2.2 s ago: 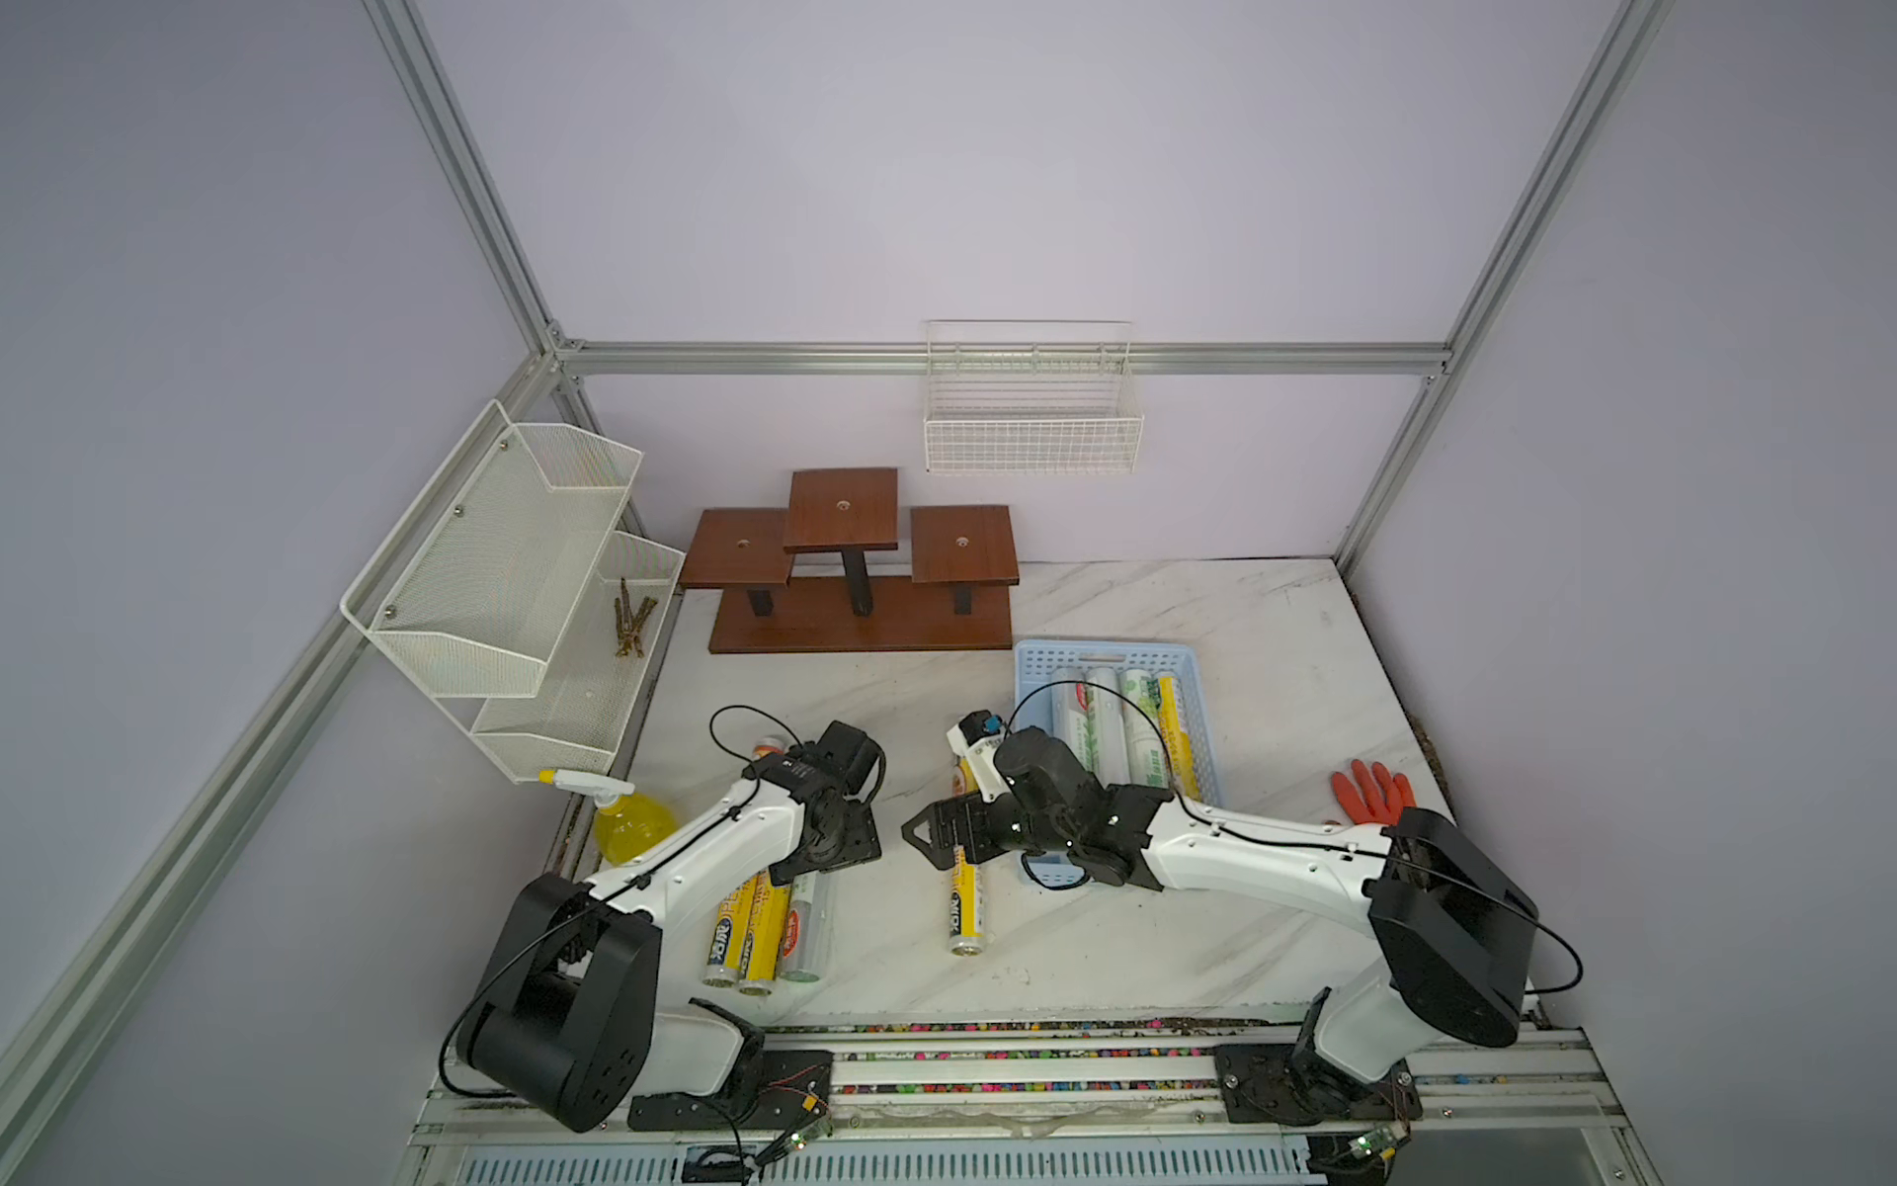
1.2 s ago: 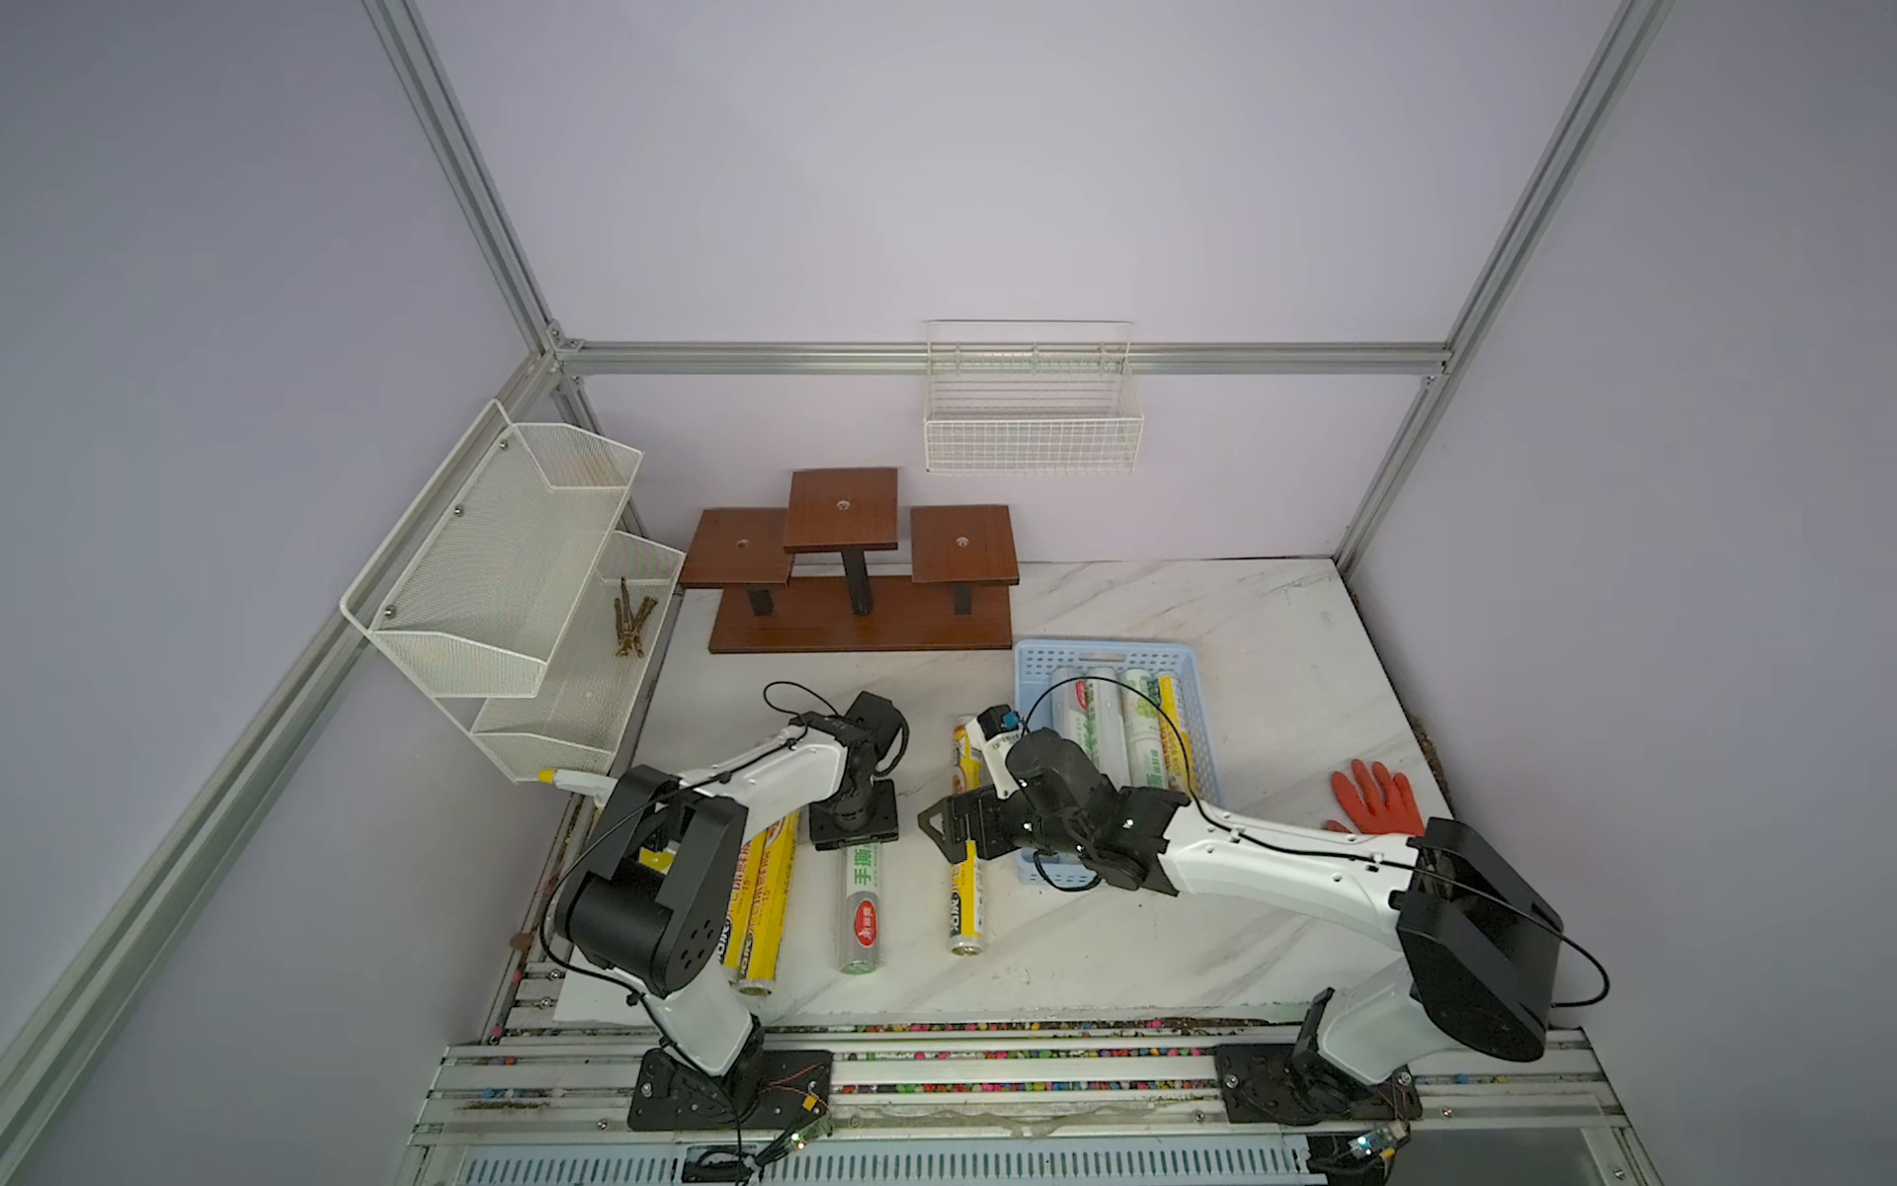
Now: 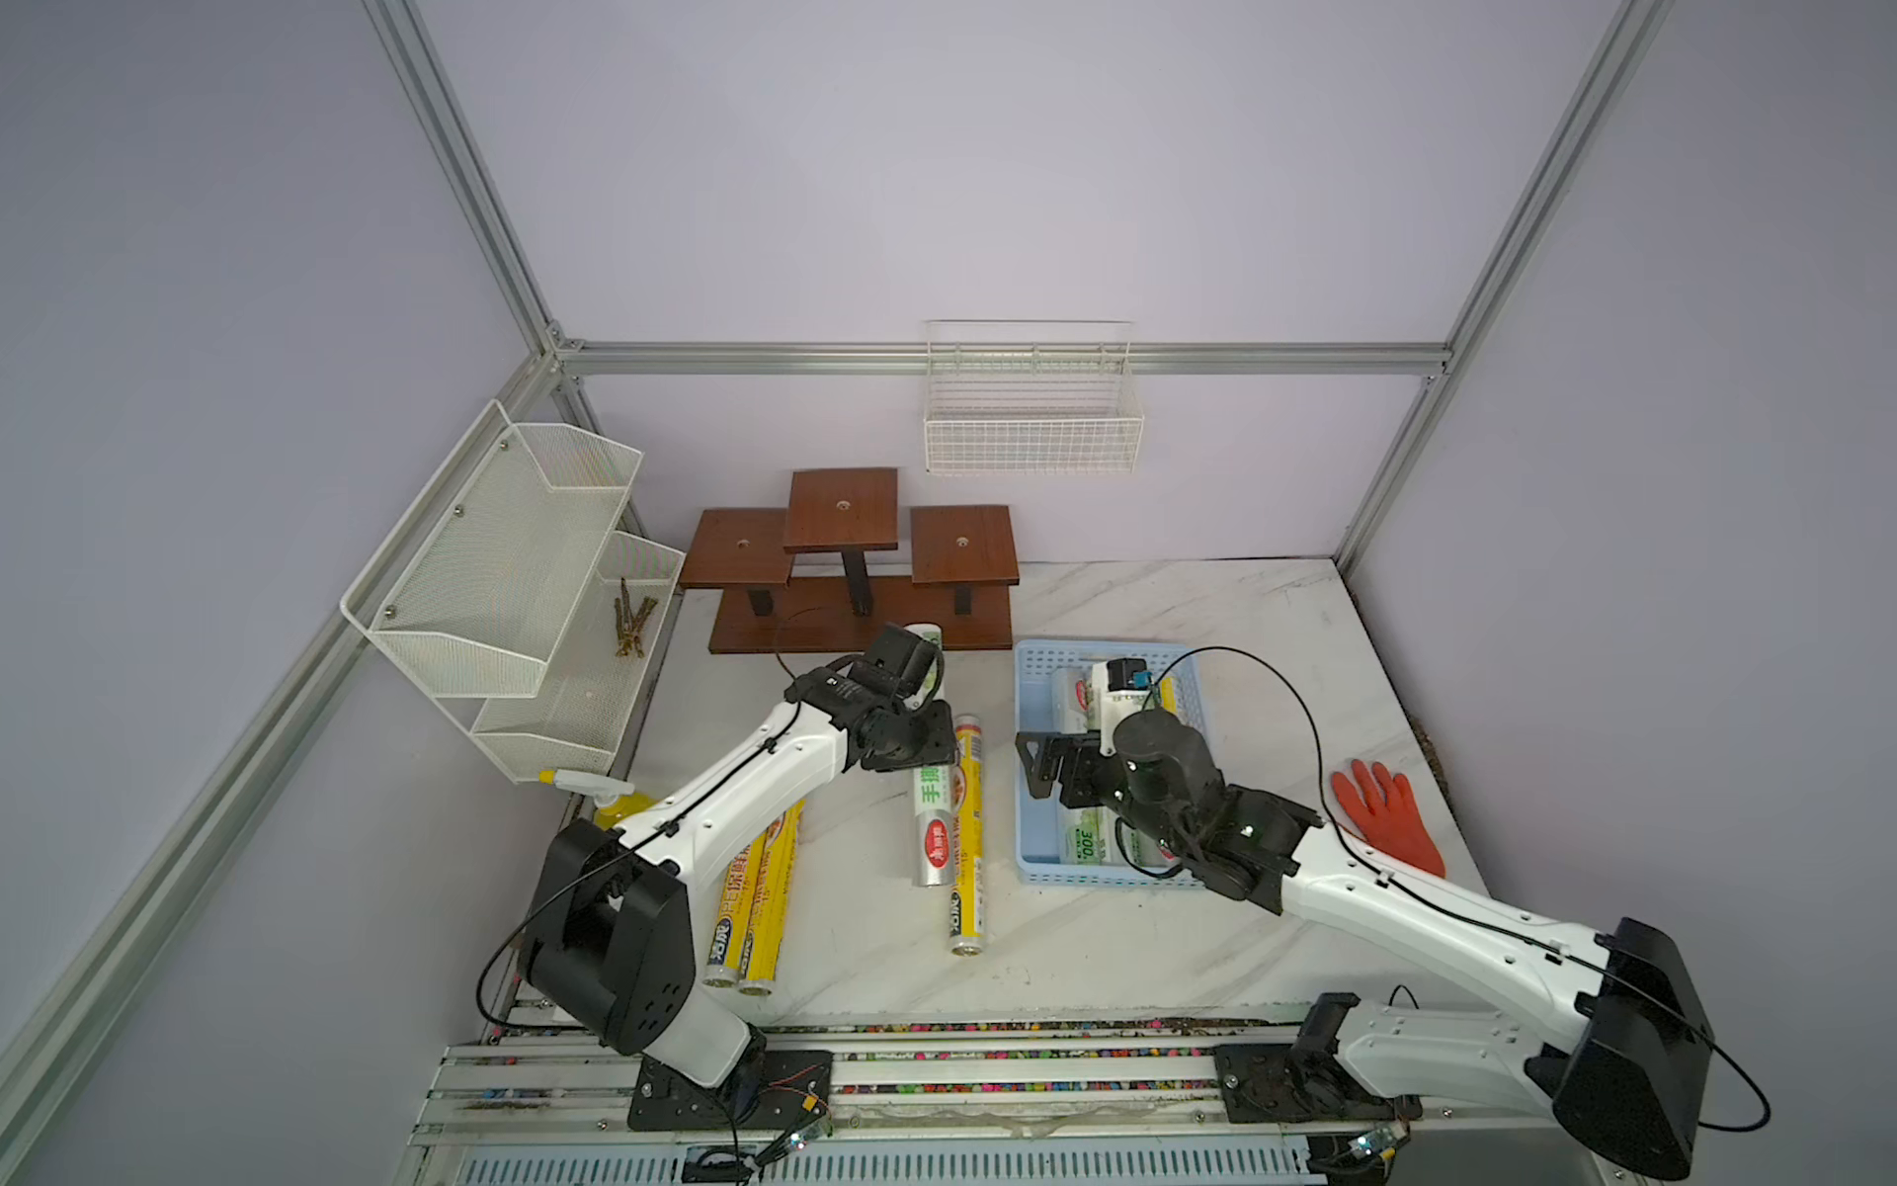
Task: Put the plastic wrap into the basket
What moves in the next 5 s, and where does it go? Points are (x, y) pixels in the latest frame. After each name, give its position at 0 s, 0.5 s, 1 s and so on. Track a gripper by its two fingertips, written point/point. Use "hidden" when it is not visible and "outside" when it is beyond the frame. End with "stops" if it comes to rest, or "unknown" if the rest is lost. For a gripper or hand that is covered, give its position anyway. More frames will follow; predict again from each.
white and green plastic wrap roll: (931, 753) (997, 740) (1048, 741) (1052, 757) (1054, 761) (1055, 762) (1046, 764) stops
robot's left gripper: (918, 749)/(954, 744) (1023, 717)/(1058, 714) (1043, 716)/(1078, 713) (1039, 746)/(1074, 744) (1035, 754)/(1074, 751) (1032, 753)/(1067, 750) (1030, 753)/(1068, 751) (1017, 736)/(1053, 734) (944, 751)/(985, 746) (940, 801)/(990, 793) (939, 832)/(988, 826)
robot's right gripper: (1019, 737)/(1088, 735) (1089, 734)/(1155, 748) (1105, 741)/(1171, 756) (1108, 750)/(1175, 767) (1109, 754)/(1175, 772) (1108, 754)/(1174, 773) (1109, 757)/(1174, 776) (1122, 743)/(1187, 763) (1069, 740)/(1125, 746) (1013, 755)/(1069, 752) (1020, 765)/(1078, 764)

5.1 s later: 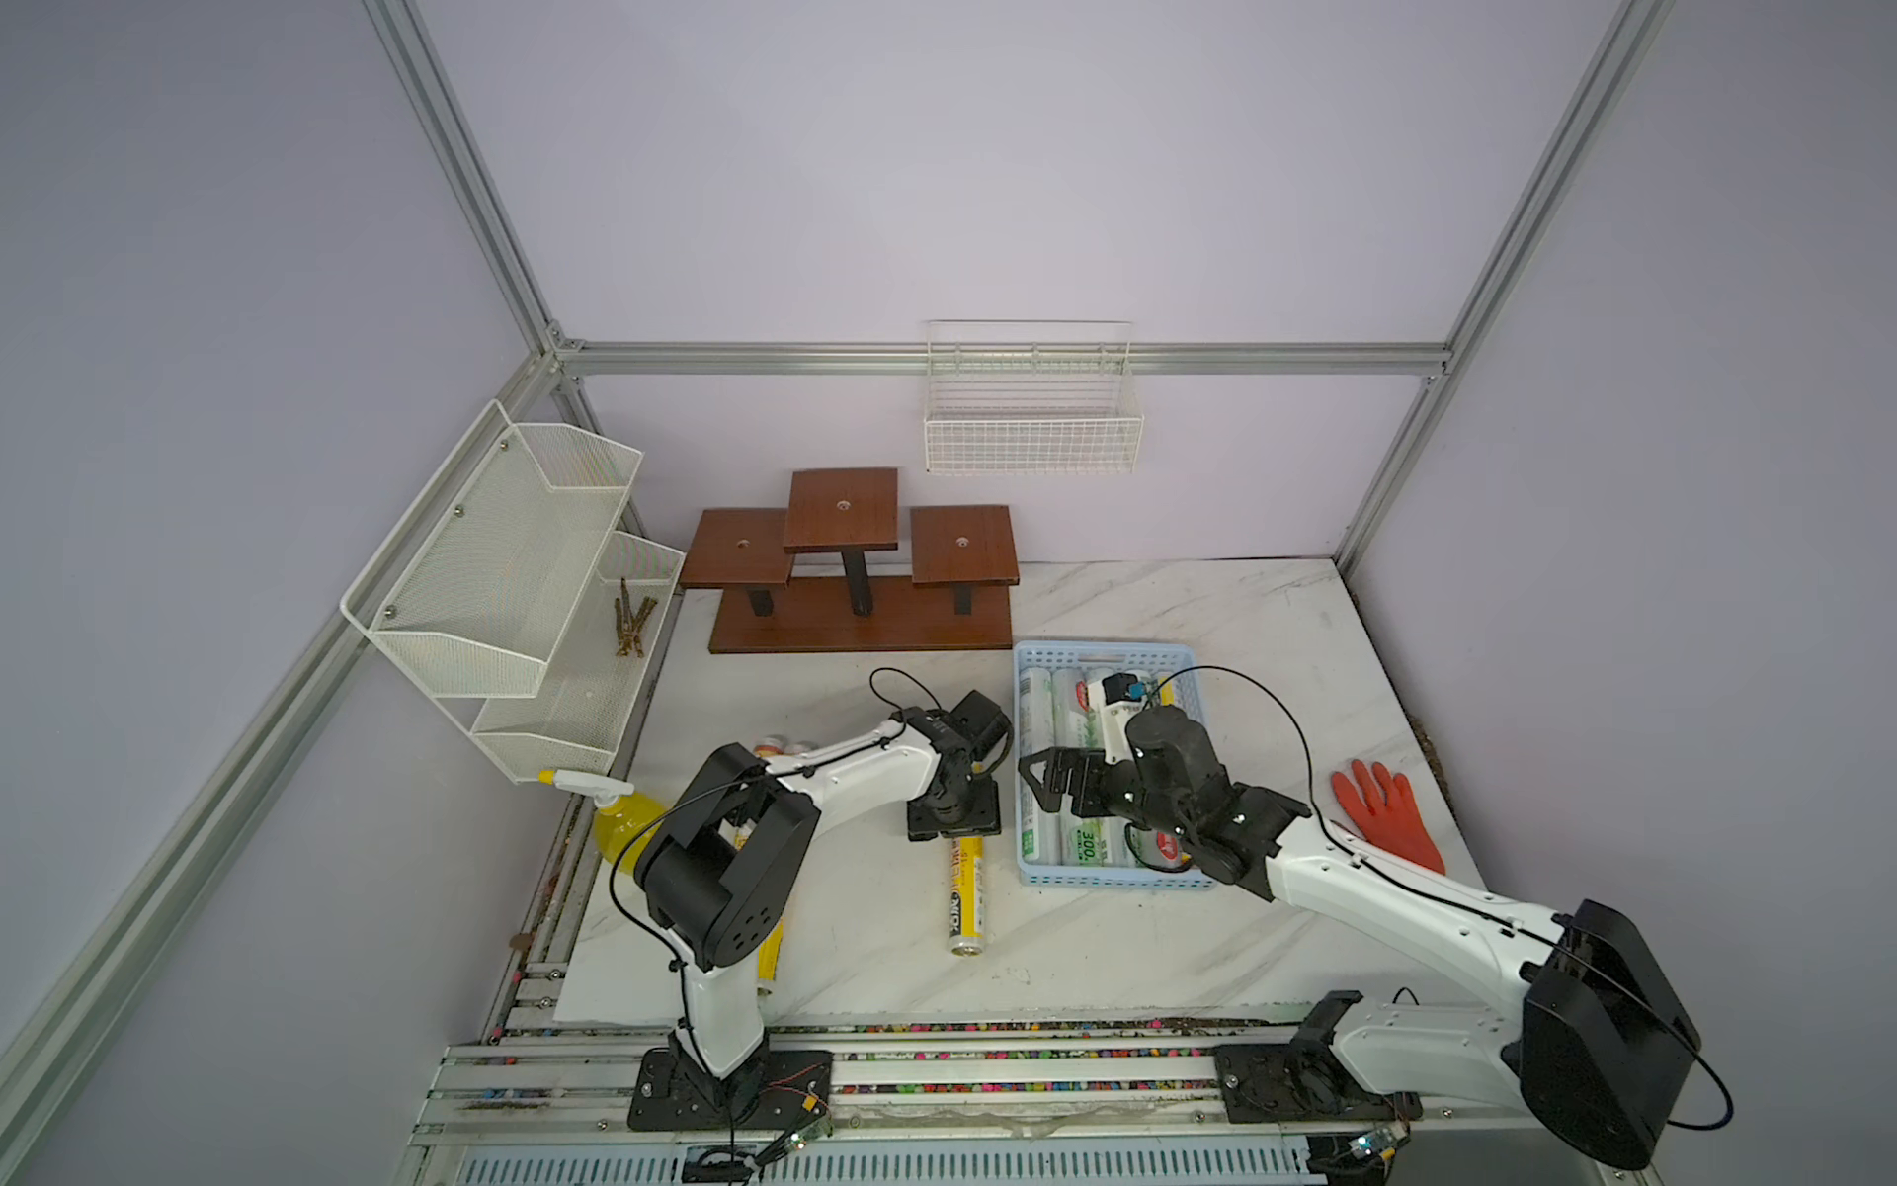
yellow plastic wrap roll: (966, 833) (957, 836) (963, 794) (1017, 743) (1089, 728) (1116, 738) (1125, 742) (1132, 755) stops
robot's left gripper: (939, 833)/(988, 828) (937, 840)/(972, 839) (929, 829)/(958, 828) (1013, 738)/(1041, 733) (1096, 732)/(1121, 726) (1114, 731)/(1138, 725) (1121, 743)/(1145, 735) (1130, 757)/(1156, 750) (1123, 765)/(1162, 754) (1109, 763)/(1147, 755) (1103, 735)/(1150, 730)
robot's right gripper: (1020, 764)/(1079, 764) (1023, 766)/(1083, 767) (1038, 757)/(1100, 760) (1120, 711)/(1187, 729) (1189, 725)/(1251, 757) (1184, 740)/(1245, 771) stops

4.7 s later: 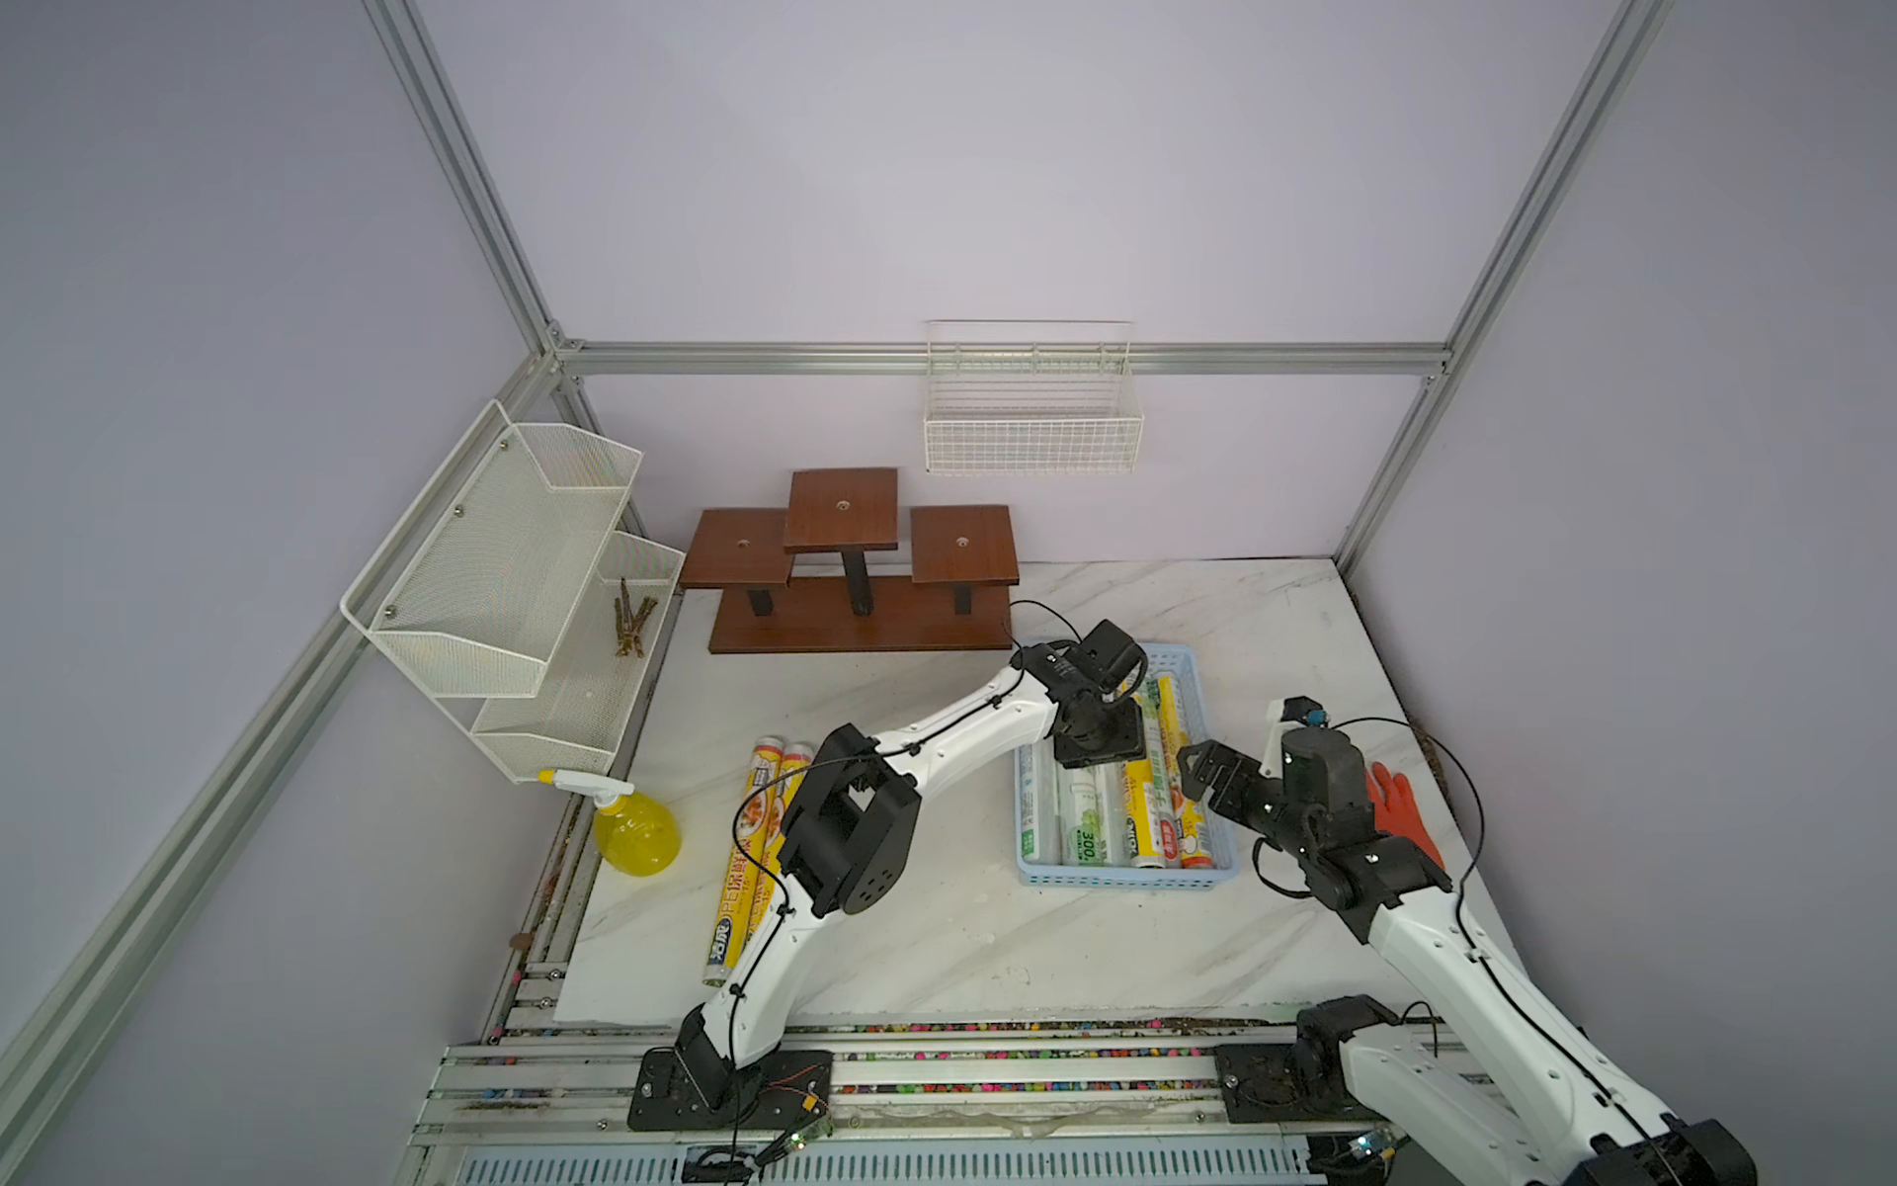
yellow plastic wrap roll: (777, 866) (777, 866) (777, 866) (777, 866) (786, 866) (812, 863) (838, 852) (894, 808) (990, 748) (1073, 737) (1091, 750)
robot's left gripper: (1102, 758)/(1143, 752) (1067, 732)/(1113, 731) (859, 774)/(906, 767) (765, 855)/(818, 831) (766, 866)/(821, 840) (796, 863)/(844, 845) (820, 854)/(852, 846) (869, 791)/(898, 785) (990, 725)/(1018, 722) (1072, 726)/(1098, 721) (1085, 738)/(1110, 731)
robot's right gripper: (1182, 752)/(1243, 782) (1154, 746)/(1205, 771) (1000, 759)/(1053, 756) (937, 797)/(994, 781) (918, 821)/(973, 805) (918, 818)/(973, 802) (935, 801)/(994, 786) (984, 771)/(1049, 760) (1094, 721)/(1165, 729) (1156, 733)/(1222, 757) (1142, 747)/(1206, 770)

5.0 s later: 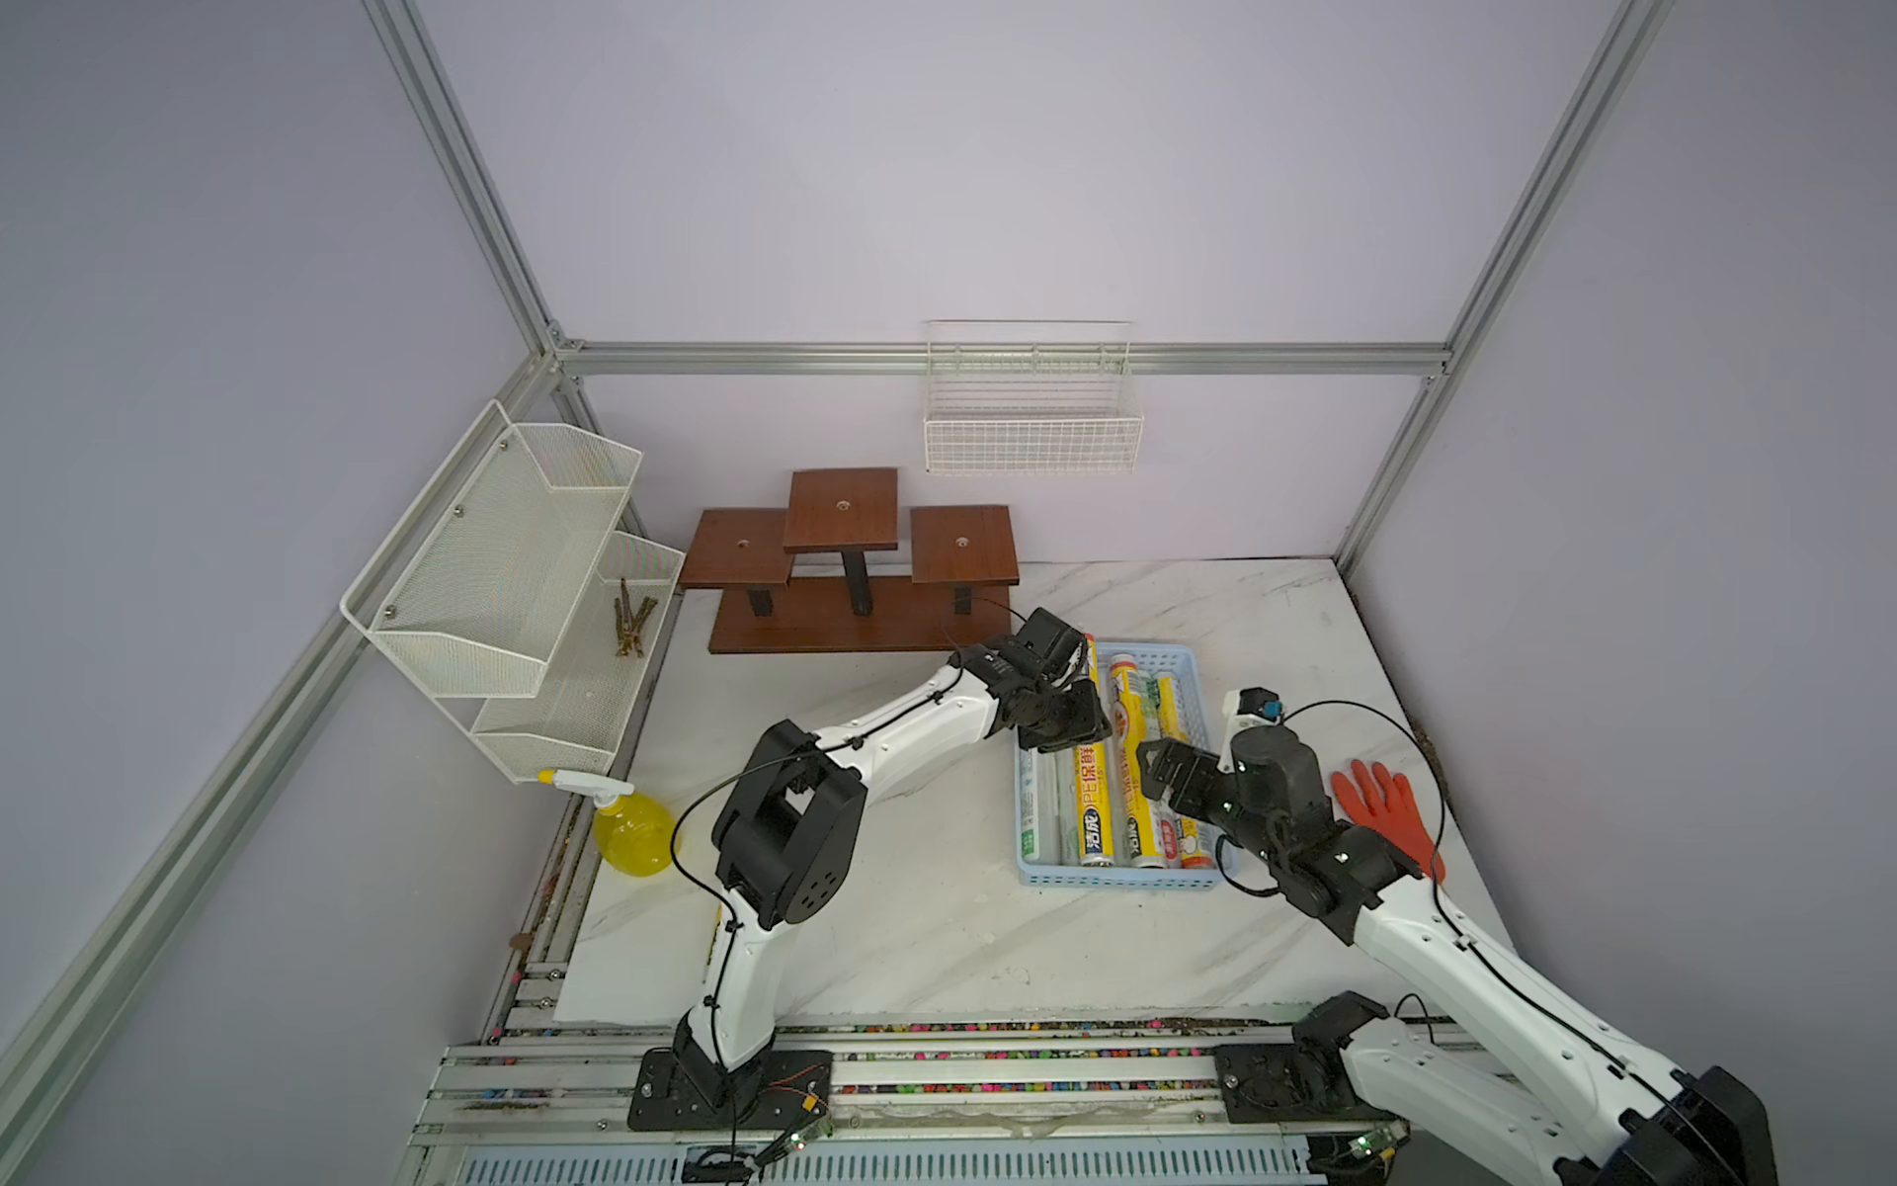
yellow plastic wrap roll: (744, 860) (744, 860) (744, 860) hidden (744, 860) (744, 860) (744, 860) (759, 858) (782, 854) (792, 849) (839, 812)
robot's left gripper: (1085, 738)/(1110, 731) (1092, 740)/(1117, 735) (1084, 756)/(1118, 749) (1069, 754)/(1110, 747) (925, 724)/(973, 717) (770, 793)/(833, 775) (711, 872)/(776, 830) (739, 881)/(798, 840) (767, 878)/(818, 848) (777, 866)/(810, 851) (830, 819)/(858, 812)
robot's right gripper: (1142, 747)/(1206, 770) (1138, 757)/(1202, 780) (1147, 751)/(1212, 775) (1147, 750)/(1212, 774) (1072, 740)/(1119, 749) (949, 774)/(1000, 758) (895, 821)/(943, 799) (873, 846)/(924, 821) (883, 849)/(937, 823) (892, 840)/(949, 812) (932, 806)/(995, 781)

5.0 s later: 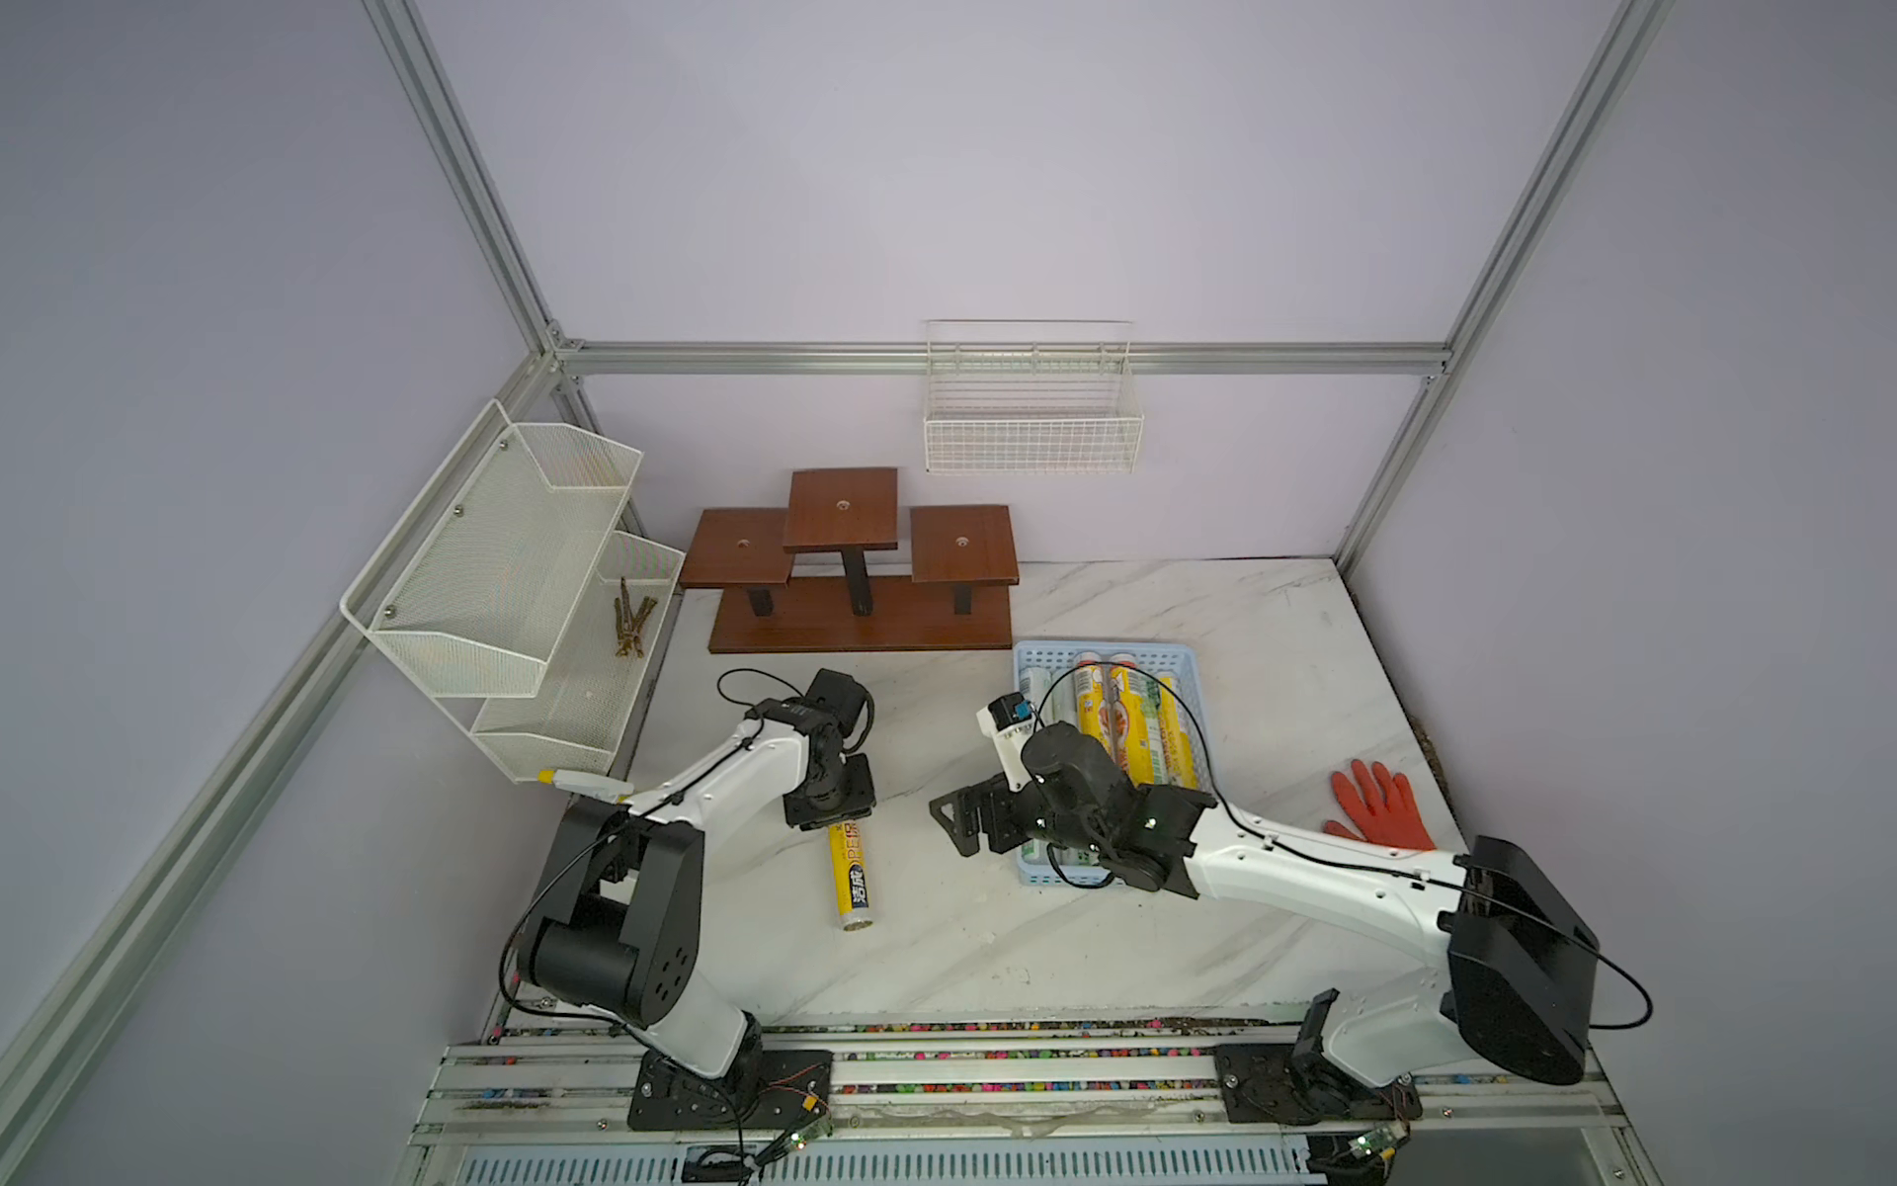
yellow plastic wrap roll: (839, 812) (889, 744) (966, 706) (1034, 724) (1055, 741) (1053, 751) stops
robot's left gripper: (830, 820)/(858, 812) (883, 758)/(912, 751) (963, 720)/(990, 714) (1036, 729)/(1063, 724) (1050, 744)/(1076, 739) (1051, 758)/(1077, 754) (1053, 762)/(1084, 757) (1052, 764)/(1083, 759) (1042, 748)/(1086, 742) (940, 705)/(993, 705) (765, 710)/(842, 705)
robot's right gripper: (932, 806)/(995, 781) (1000, 771)/(1070, 758) (1085, 743)/(1159, 747) (1150, 733)/(1220, 755) (1136, 747)/(1205, 767) (1134, 749)/(1203, 769) (1134, 750)/(1204, 769) (1136, 749)/(1205, 769) (1179, 733)/(1252, 758) (1254, 696)/(1332, 731) (1259, 710)/(1337, 738)

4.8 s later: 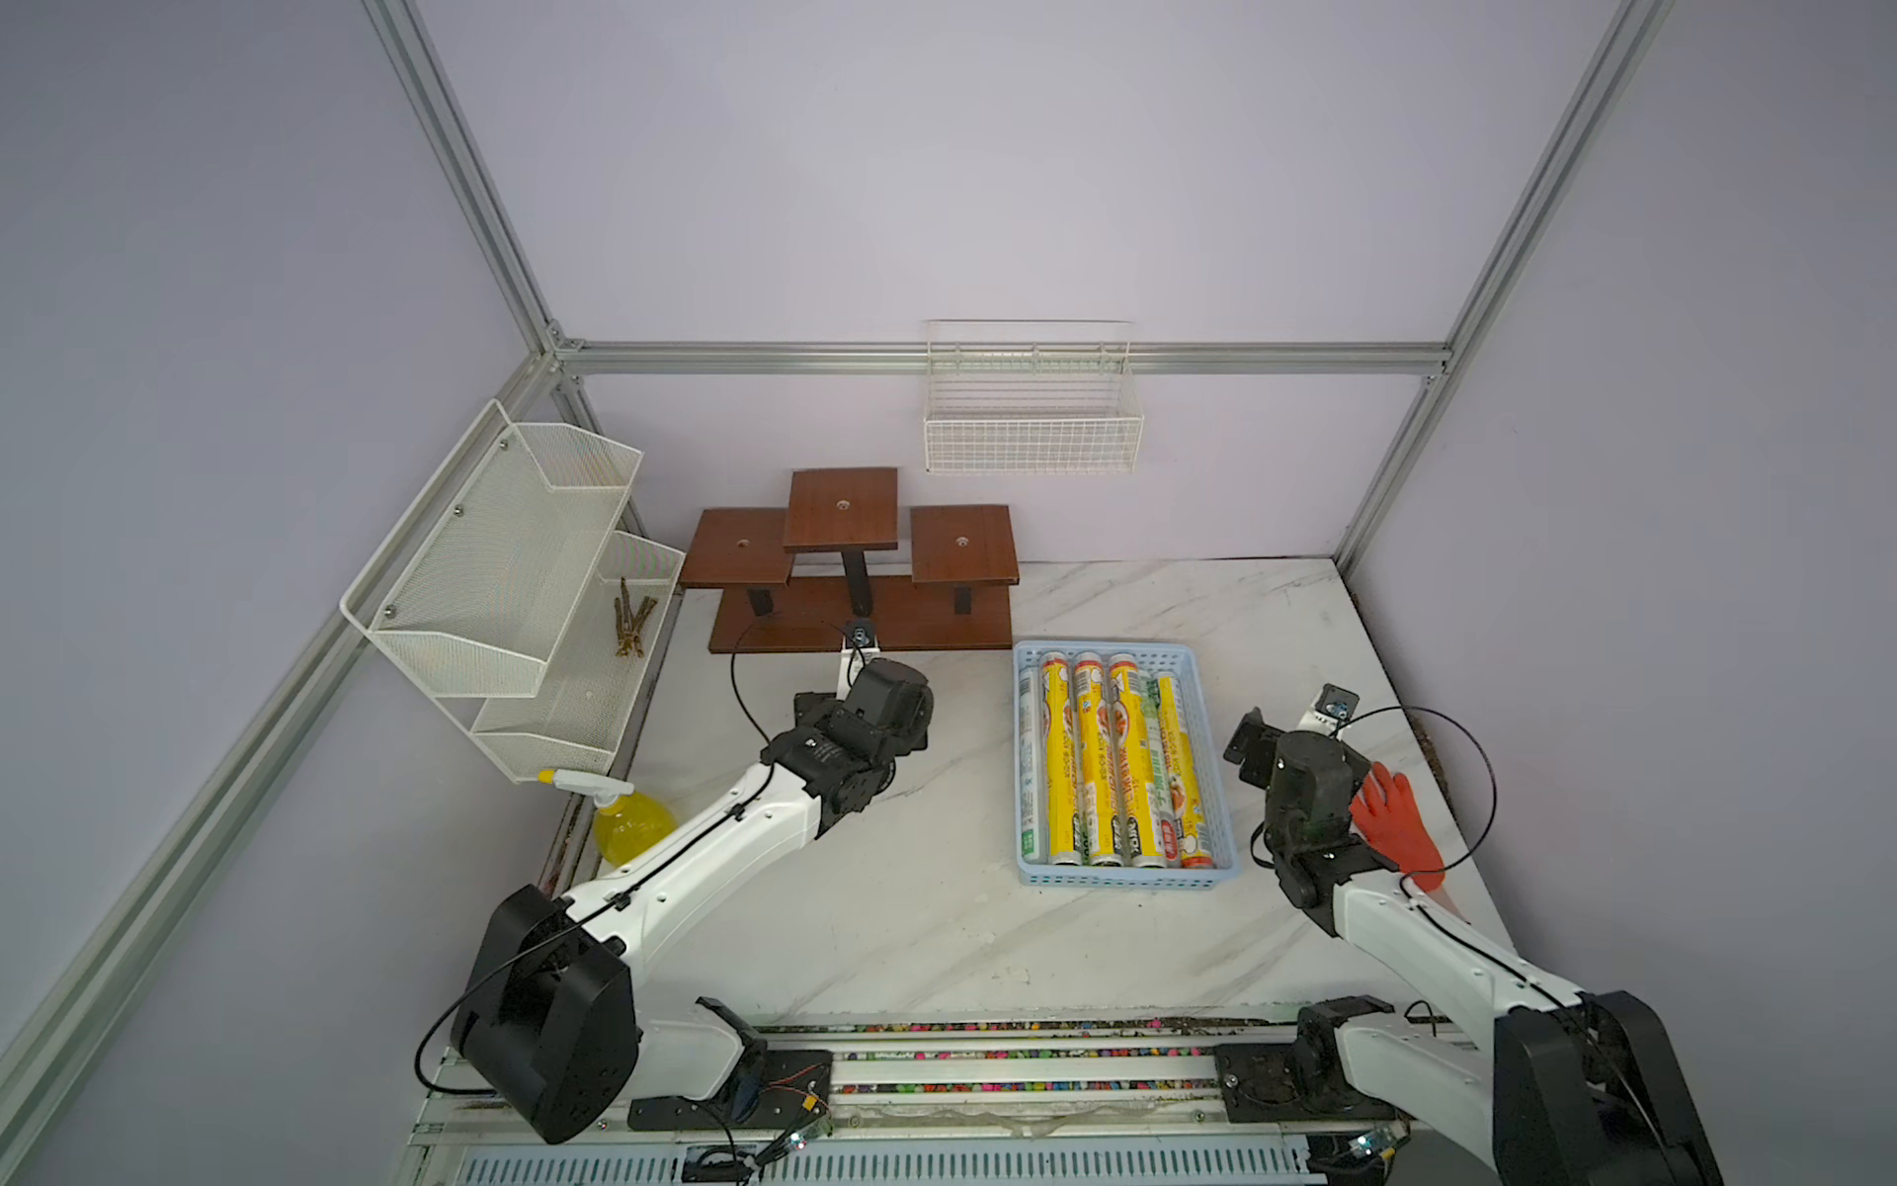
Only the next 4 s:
robot's left gripper: (822, 701)/(900, 700) (752, 715)/(825, 717) (725, 732)/(797, 732) stops
robot's right gripper: (1257, 711)/(1336, 741) (1244, 715)/(1320, 736) (1235, 721)/(1310, 738) (1225, 696)/(1300, 709) stops

